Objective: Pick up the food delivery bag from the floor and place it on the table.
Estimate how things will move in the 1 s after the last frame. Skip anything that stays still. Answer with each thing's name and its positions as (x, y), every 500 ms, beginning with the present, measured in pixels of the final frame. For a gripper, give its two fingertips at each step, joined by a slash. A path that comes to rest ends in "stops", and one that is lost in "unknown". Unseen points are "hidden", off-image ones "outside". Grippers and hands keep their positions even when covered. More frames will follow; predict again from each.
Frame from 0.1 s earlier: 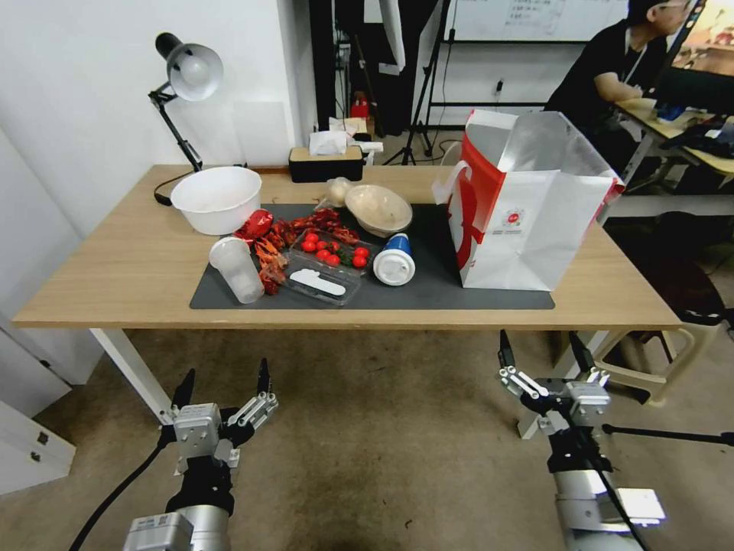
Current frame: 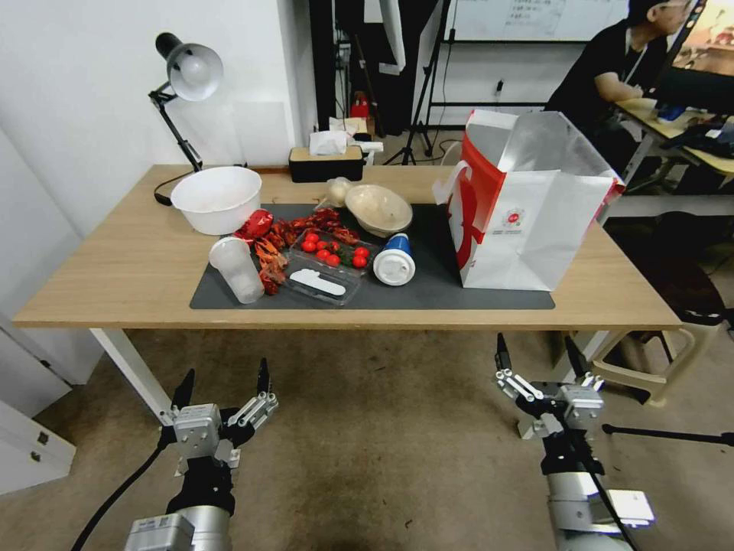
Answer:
robot's right gripper: (568, 338)/(503, 335) (547, 350)/(485, 347) (534, 359)/(473, 359)

